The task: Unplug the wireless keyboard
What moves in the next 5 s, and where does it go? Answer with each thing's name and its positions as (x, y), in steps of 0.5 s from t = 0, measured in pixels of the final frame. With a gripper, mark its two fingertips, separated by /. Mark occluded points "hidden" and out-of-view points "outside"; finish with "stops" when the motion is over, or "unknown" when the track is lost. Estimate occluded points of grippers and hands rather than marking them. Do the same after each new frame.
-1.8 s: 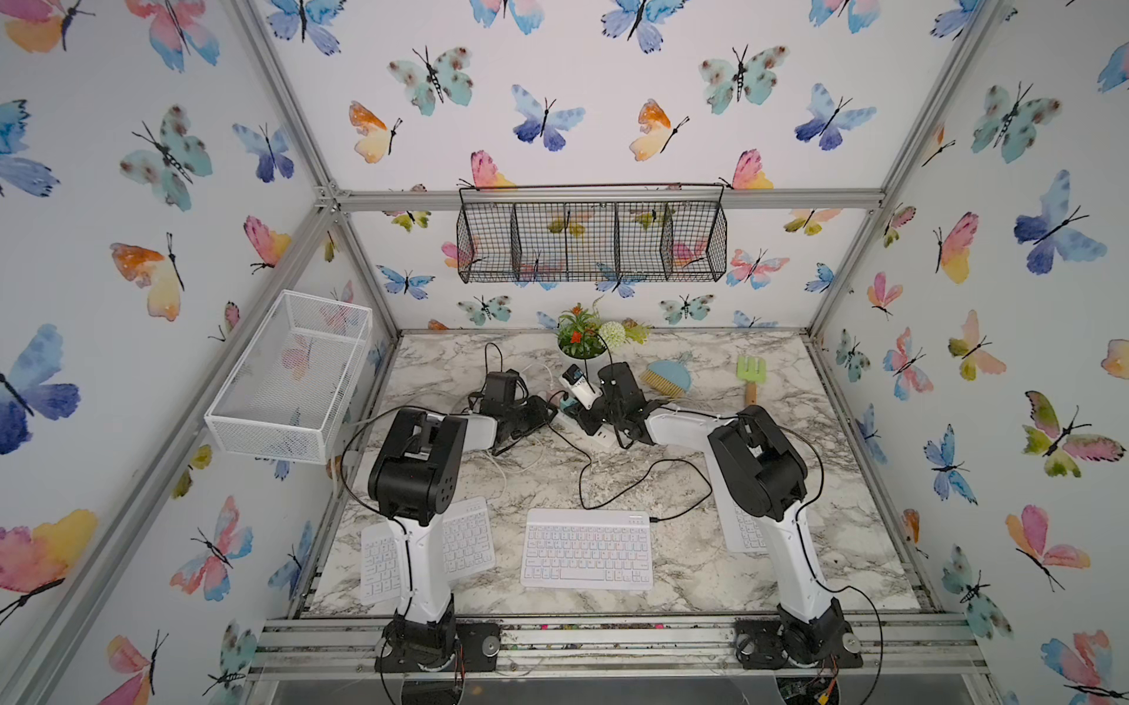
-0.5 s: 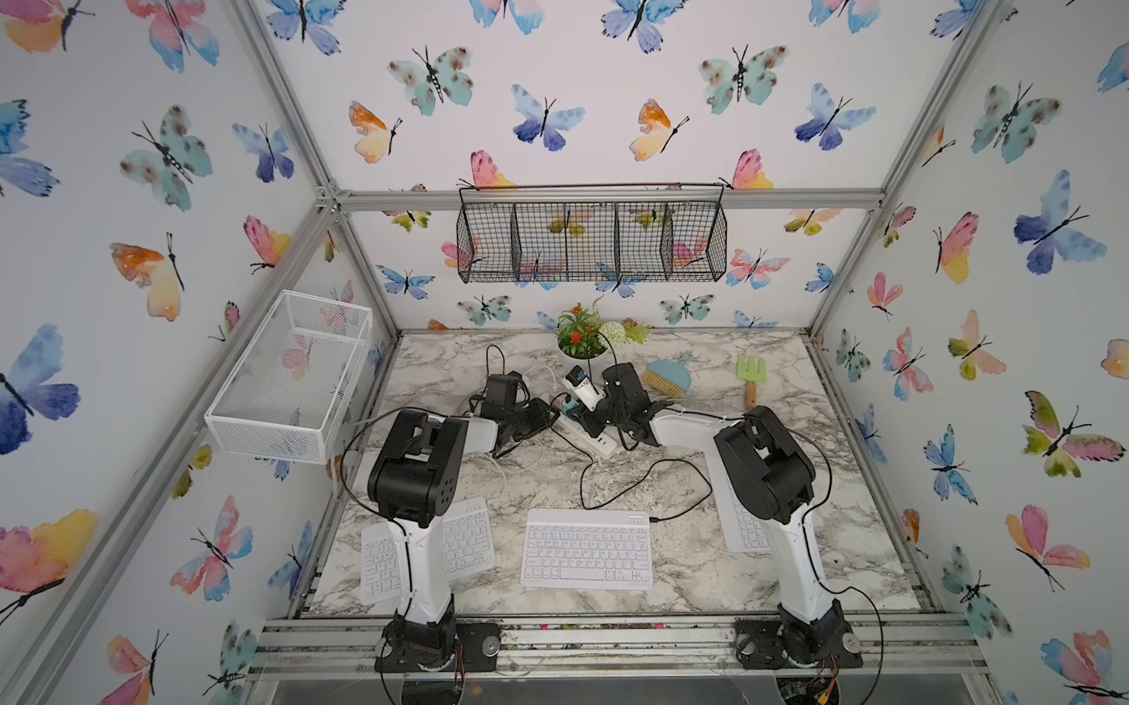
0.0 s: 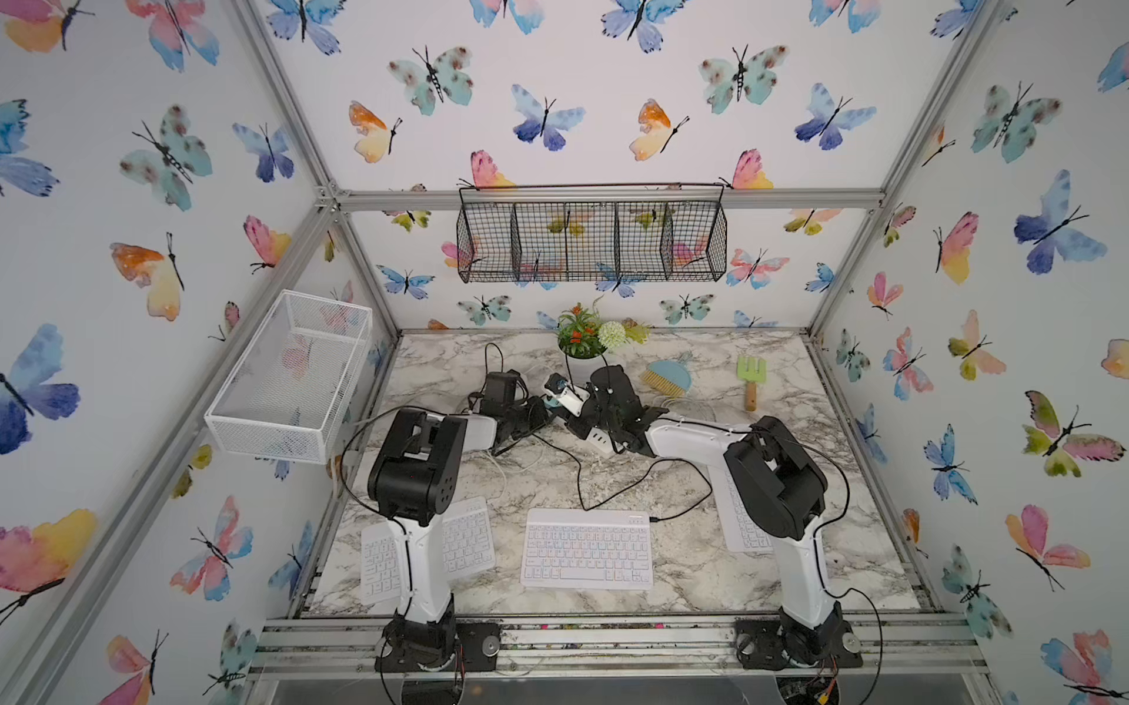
teal USB charger: (556, 404) (584, 397) (600, 421) (596, 430) (596, 425) (596, 421) (598, 424) stops
robot's left gripper: (547, 420)/(557, 414) (542, 425)/(557, 418) (547, 415)/(571, 414) (573, 415)/(588, 425) (588, 413)/(596, 425) stops
robot's right gripper: (548, 408)/(554, 398) (580, 404)/(586, 396) (598, 425)/(602, 418) (599, 434)/(600, 427) (598, 432)/(598, 425) (599, 428)/(598, 421) (600, 431)/(598, 424) (599, 433)/(597, 427) (599, 433)/(598, 428) (599, 430)/(597, 421) (605, 409)/(608, 402)

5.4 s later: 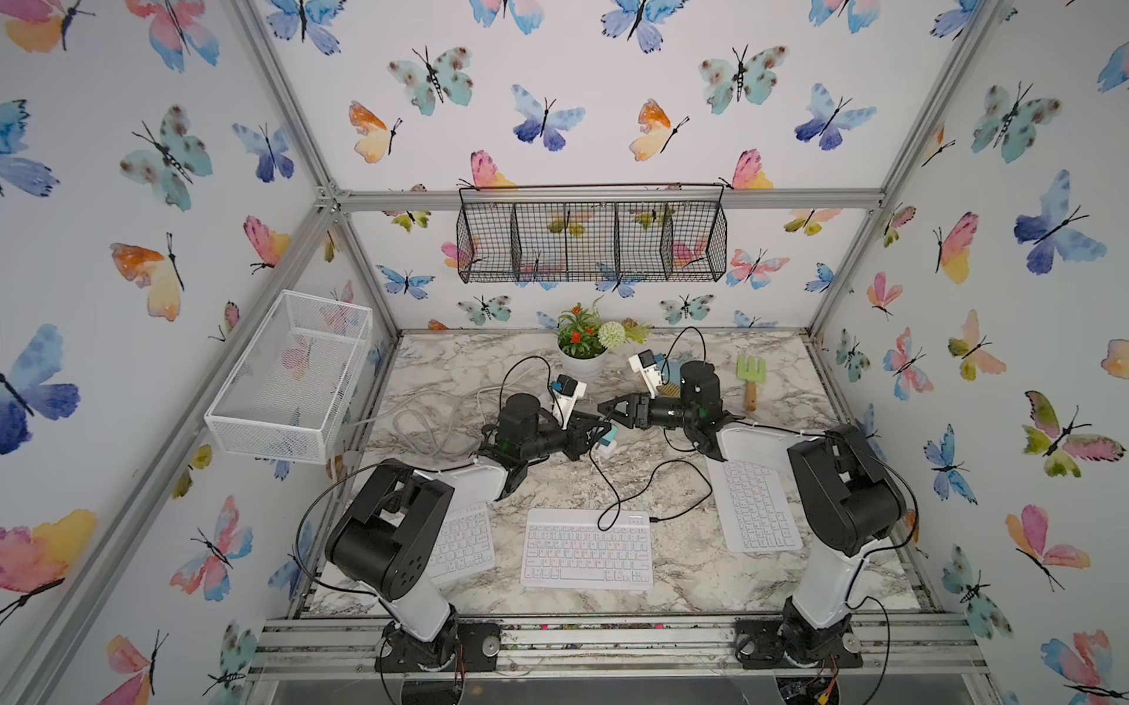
teal USB charger: (603, 434) (600, 430) (597, 429) (598, 425) (599, 425) (600, 426) (600, 428) (598, 427) (602, 417) (609, 402) hidden
robot's left gripper: (601, 419)/(608, 424) (601, 419)/(609, 425) (595, 419)/(604, 424) (589, 416)/(612, 431) (598, 426)/(606, 432) (597, 429)/(606, 435) (598, 426)/(607, 432) (604, 430)/(612, 435) (597, 433)/(605, 438) (617, 395)/(626, 398) (615, 402)/(624, 403)
robot's right gripper: (598, 408)/(604, 406) (594, 409)/(600, 410) (596, 412)/(597, 412) (597, 410)/(598, 411) (597, 410)/(598, 410) (601, 411)/(602, 412) (600, 406)/(601, 407) (615, 409)/(616, 410) (634, 371)/(635, 372) (644, 402)/(646, 403) (644, 433)/(646, 433)

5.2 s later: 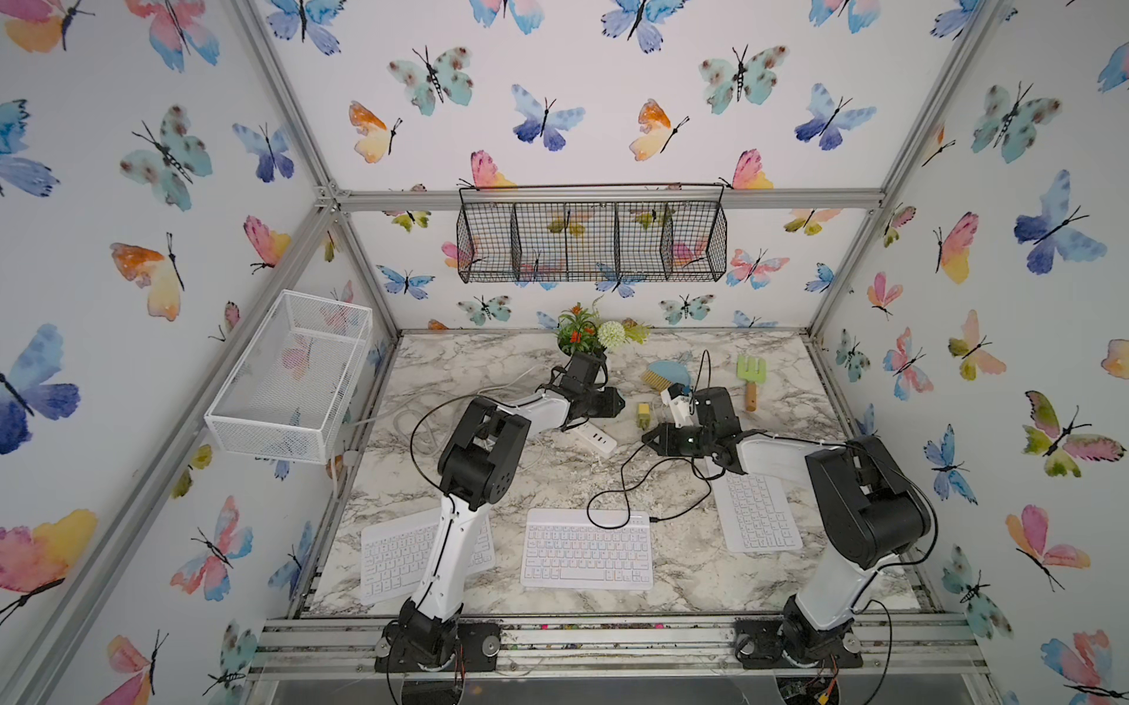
robot's left gripper: (613, 403)/(622, 403) (607, 402)/(629, 401) (604, 379)/(628, 379) (571, 422)/(597, 423) (564, 492)/(590, 494) (558, 532)/(584, 533) (549, 546)/(576, 547) stops
robot's right gripper: (643, 438)/(645, 438) (642, 450)/(649, 450) (653, 451)/(671, 446) (665, 451)/(684, 438) (655, 517)/(663, 491) (660, 536)/(664, 512) (652, 529)/(654, 513) (654, 524)/(655, 516) stops

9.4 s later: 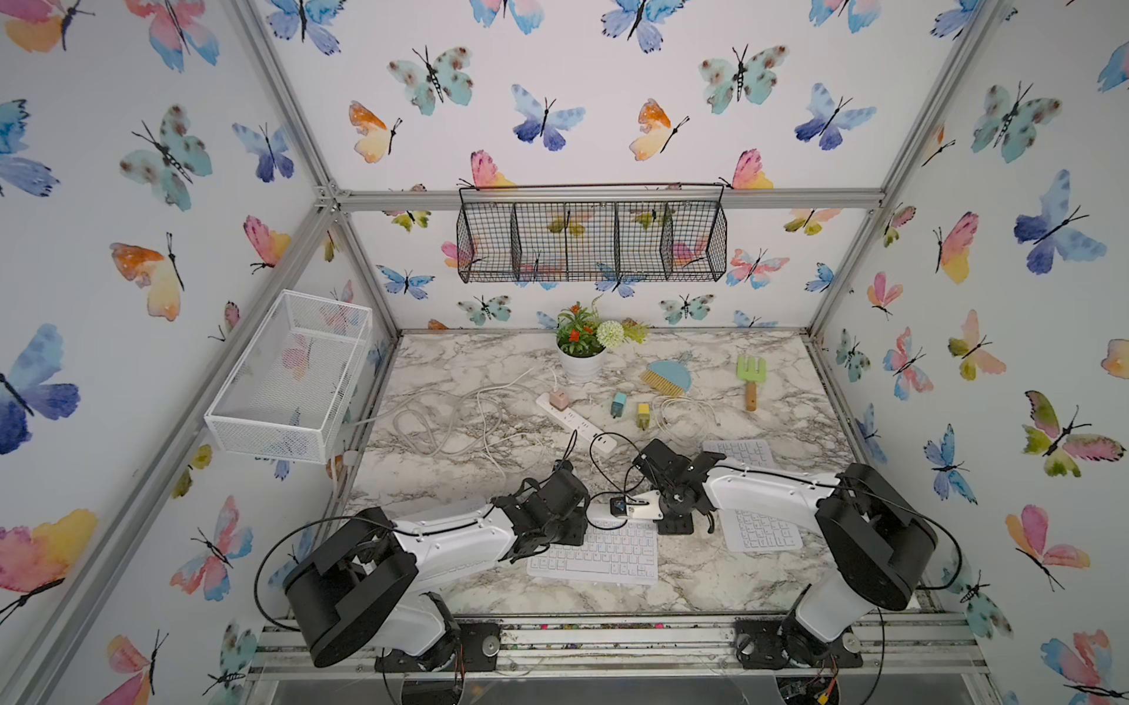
robot's left gripper: (563, 531)/(582, 533) (563, 531)/(581, 532) (563, 531)/(582, 532) (557, 528)/(579, 528) (526, 506)/(553, 502) (495, 471)/(519, 460) (525, 438)/(544, 425) (538, 421)/(554, 408) stops
robot's right gripper: (662, 516)/(662, 512) (662, 520)/(662, 517) (676, 513)/(676, 509) (671, 526)/(672, 515) (646, 496)/(652, 469) (595, 455)/(606, 433) (576, 432)/(591, 410) (567, 410)/(582, 390) (555, 410)/(568, 392) (553, 403)/(563, 391) (553, 401)/(559, 394)

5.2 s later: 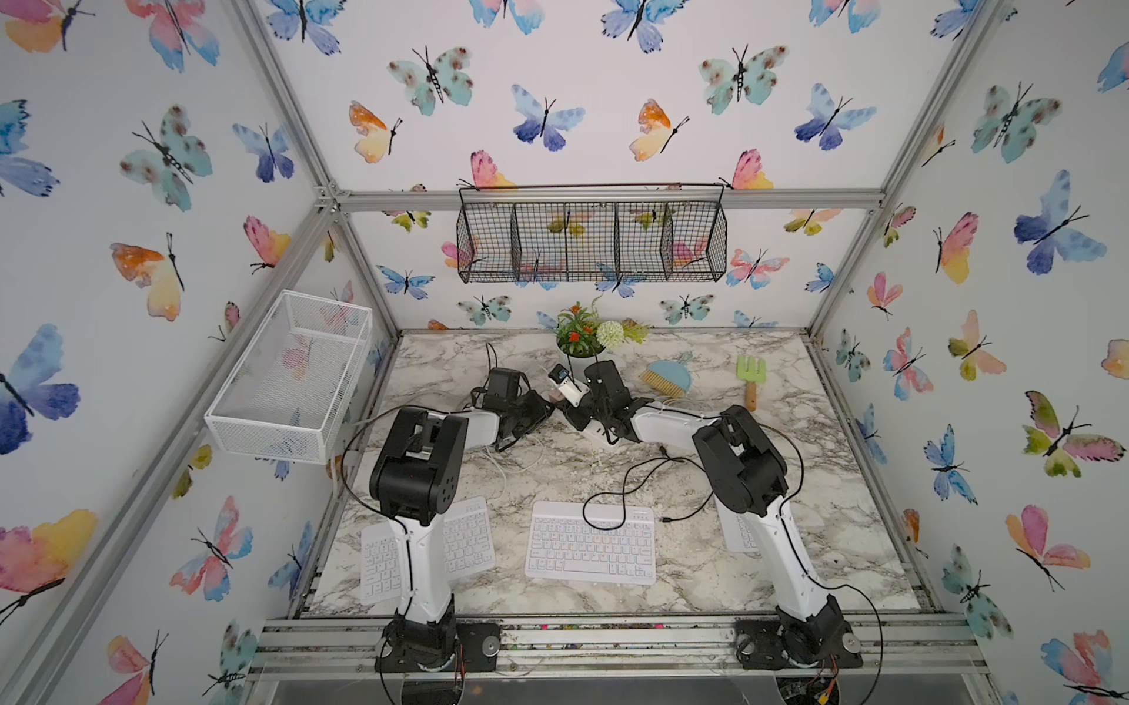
pink USB charger: (559, 398) (564, 399) (568, 401) (571, 402) (574, 402) (576, 404) (560, 391) (554, 380) (569, 382) (580, 391) (586, 404)
robot's left gripper: (544, 415)/(553, 407) (547, 417)/(556, 409) (551, 420)/(560, 413) (552, 422)/(563, 413) (555, 423)/(567, 414) (558, 423)/(569, 416) (561, 422)/(573, 415) (558, 426)/(573, 418) (535, 429)/(555, 418) (551, 407)/(566, 410) (558, 397)/(570, 403)
robot's right gripper: (552, 402)/(558, 395) (559, 401)/(565, 396) (561, 408)/(566, 399) (565, 408)/(571, 402) (565, 403)/(572, 399) (566, 409)/(573, 403) (541, 384)/(546, 378) (544, 390)/(550, 383) (565, 389)/(572, 383) (589, 404)/(593, 398) (586, 411)/(587, 407)

